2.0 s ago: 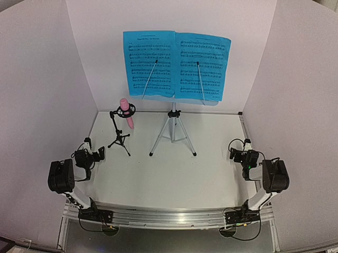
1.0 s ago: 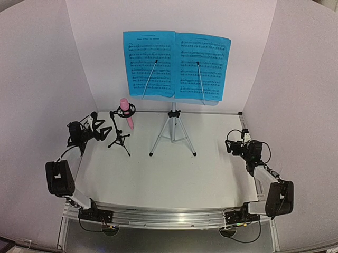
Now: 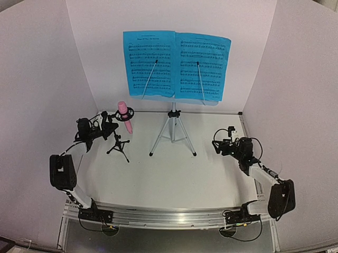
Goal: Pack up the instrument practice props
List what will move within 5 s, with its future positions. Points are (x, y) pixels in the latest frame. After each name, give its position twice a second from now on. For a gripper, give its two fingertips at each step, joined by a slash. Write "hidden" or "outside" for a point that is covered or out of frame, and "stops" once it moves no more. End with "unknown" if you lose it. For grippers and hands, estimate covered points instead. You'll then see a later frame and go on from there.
pink microphone: (125, 116) (136, 135) (133, 138) (132, 138) (132, 138) (133, 138) (134, 139) stops
black tripod microphone stand: (119, 132) (127, 150) (126, 153) (127, 152) (127, 152) stops
left gripper: (118, 125)/(116, 123) (127, 144)/(125, 142) (125, 149)/(123, 147) (126, 149)/(123, 147) stops
right gripper: (218, 153)/(212, 141) (175, 169)/(164, 158) (142, 170)/(131, 162) (131, 162)/(126, 157) (129, 160)/(126, 157) (129, 161)/(127, 158) (129, 163)/(128, 160) (130, 165)/(130, 160) (133, 166)/(136, 160) (133, 163)/(134, 161) (131, 164)/(130, 158)

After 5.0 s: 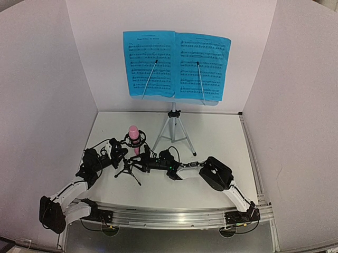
pink microphone: (135, 140) (135, 139) (134, 138) (135, 139) (137, 142) (139, 145) (141, 151) (142, 154) stops
black tripod microphone stand: (129, 154) (128, 154) (128, 153) (129, 154) (130, 156) (131, 158) (132, 161) (133, 162) stops
left gripper: (128, 150)/(125, 148) (128, 150)/(125, 148) (127, 149)/(125, 147) (128, 150)/(126, 148) (130, 152)/(127, 150) (131, 154)/(128, 152) (132, 159)/(128, 155) (132, 166)/(124, 153) (132, 165)/(125, 152) (132, 165)/(127, 156) (132, 165)/(127, 157)
right gripper: (131, 164)/(130, 158) (129, 162)/(128, 158) (129, 161)/(128, 157) (130, 161)/(129, 158) (131, 164)/(131, 159) (132, 167)/(133, 161) (135, 175)/(137, 163) (136, 179)/(138, 167) (144, 188)/(148, 178) (144, 165)/(152, 151) (138, 157)/(146, 148)

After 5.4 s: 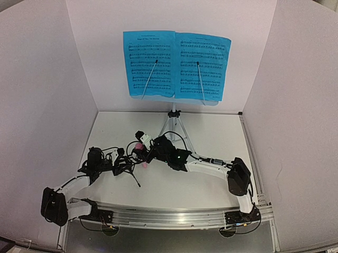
pink microphone: (142, 155) (140, 150) (138, 142) (146, 119) (146, 133) (146, 135) (143, 139) (136, 145) (129, 152) (128, 151) (102, 155)
black tripod microphone stand: (134, 163) (133, 163) (133, 163) (129, 155) (120, 132) stops
left gripper: (132, 164)/(128, 158) (131, 162)/(128, 159) (130, 160)/(128, 157) (127, 155)/(125, 152) (116, 130)/(114, 126) (117, 131)/(115, 126) (114, 137)/(112, 125) (122, 147)/(118, 135) (131, 155)/(125, 146) (131, 153)/(127, 149) (105, 155)/(100, 152)
right gripper: (133, 151)/(140, 147) (132, 146)/(138, 143) (130, 138)/(137, 135) (143, 115)/(153, 107) (142, 128)/(153, 119) (142, 130)/(152, 121) (138, 132)/(148, 125) (131, 136)/(141, 130) (126, 139)/(134, 135) (125, 138)/(135, 134) (138, 157)/(132, 145)

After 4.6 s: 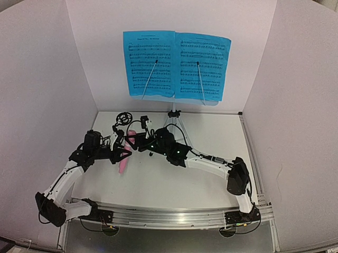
pink microphone: (127, 151) (98, 155) (97, 163) (96, 163) (95, 162) (92, 162) (90, 162) (90, 162) (91, 162) (93, 162) (94, 162)
left gripper: (132, 153)/(127, 150) (101, 155)/(96, 153) (101, 163)/(96, 161) (101, 163)/(94, 160) (101, 158)/(94, 154) (106, 123)/(97, 119) (122, 86)/(114, 81) (130, 77)/(125, 73) (134, 76)/(127, 73) stops
right gripper: (125, 138)/(135, 134) (140, 160)/(132, 147) (145, 162)/(135, 148) (145, 162)/(136, 148) (146, 164)/(135, 151) (142, 139)/(146, 128) (142, 93)/(158, 86) (138, 87)/(151, 84) (144, 82)/(152, 81) stops

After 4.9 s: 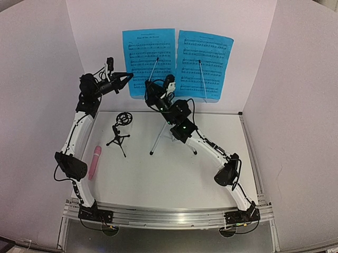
blue sheet music page: (151, 62) (145, 62) (144, 62) (145, 62) (146, 63) (145, 63) (145, 63) (143, 64) (141, 64) (132, 63) (114, 71)
blue sheet music page: (202, 65) (196, 63) (194, 61) stops
white tripod music stand: (176, 89) (171, 87) stops
left gripper: (133, 74)/(130, 73) (128, 74)/(126, 73) (127, 74)/(124, 73) (128, 74)/(125, 73) (127, 74)/(123, 72) (127, 76)/(122, 71) (127, 76)/(121, 72) (124, 77)/(120, 74) (121, 76)/(119, 75) (112, 75)/(111, 74) (95, 82)/(93, 81)

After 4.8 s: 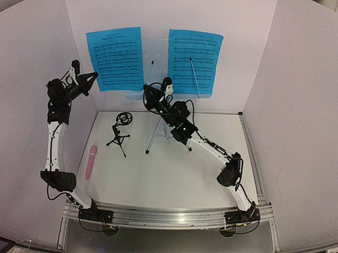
blue sheet music page: (117, 60) (108, 95) (106, 125) (107, 141) (111, 156) (118, 167) (120, 175) (120, 177) stops
left gripper: (98, 74)/(96, 73) (89, 99)/(87, 98) (89, 129)/(87, 127) (94, 144)/(92, 142) (100, 157)/(99, 155) (105, 166)/(104, 165) (105, 174)/(104, 173) (104, 178)/(103, 176) (102, 180)/(104, 178) (97, 172)/(102, 168) (104, 135)/(105, 132)
right gripper: (144, 85)/(147, 85) (143, 87)/(146, 87) (140, 94)/(144, 92) (138, 96)/(145, 93) (138, 99)/(147, 95) (140, 107)/(148, 103) (140, 113)/(149, 109) (141, 112)/(149, 109) (141, 112)/(149, 109) (140, 116)/(148, 112) (155, 117)/(158, 111)

